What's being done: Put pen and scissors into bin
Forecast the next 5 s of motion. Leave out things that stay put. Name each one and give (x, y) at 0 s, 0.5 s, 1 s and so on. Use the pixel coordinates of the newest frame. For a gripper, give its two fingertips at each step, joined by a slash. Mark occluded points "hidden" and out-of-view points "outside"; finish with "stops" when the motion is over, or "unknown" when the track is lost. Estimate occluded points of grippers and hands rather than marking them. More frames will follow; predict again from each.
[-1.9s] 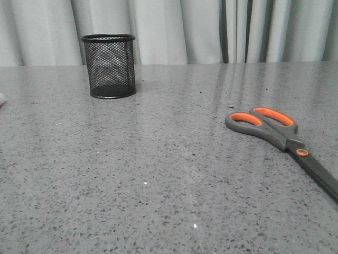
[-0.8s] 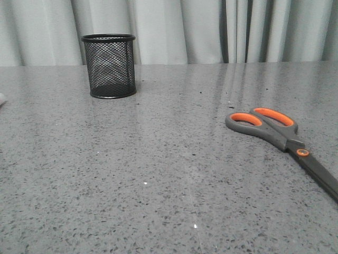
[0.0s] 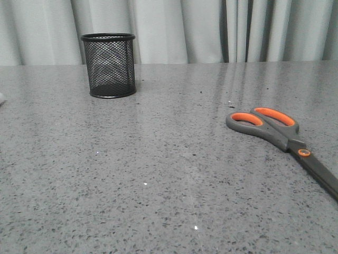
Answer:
pink pen with white cap: (2, 99) (2, 99) (2, 99) hidden (8, 99) (49, 65) (89, 31) (106, 27) (108, 44) (110, 58) (110, 58)
robot's left gripper: outside outside outside outside/(8, 111) (7, 112)/(13, 112) outside outside (111, 3)/outside outside outside outside
robot's right gripper: outside outside outside outside outside outside outside outside outside outside (279, 52)/(307, 46)

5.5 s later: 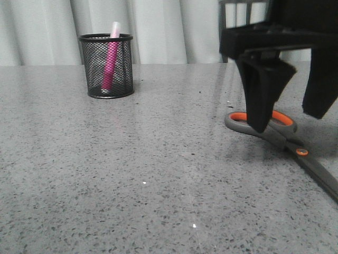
grey and orange scissors: (283, 139) (283, 139) (278, 135) hidden (105, 5) (110, 25) (112, 41) (111, 39) stops
robot's right gripper: (262, 123)/(305, 113) (263, 153)/(301, 144) (267, 142)/(285, 140) outside outside (103, 16)/(116, 18) (103, 26)/(119, 28) outside outside outside outside

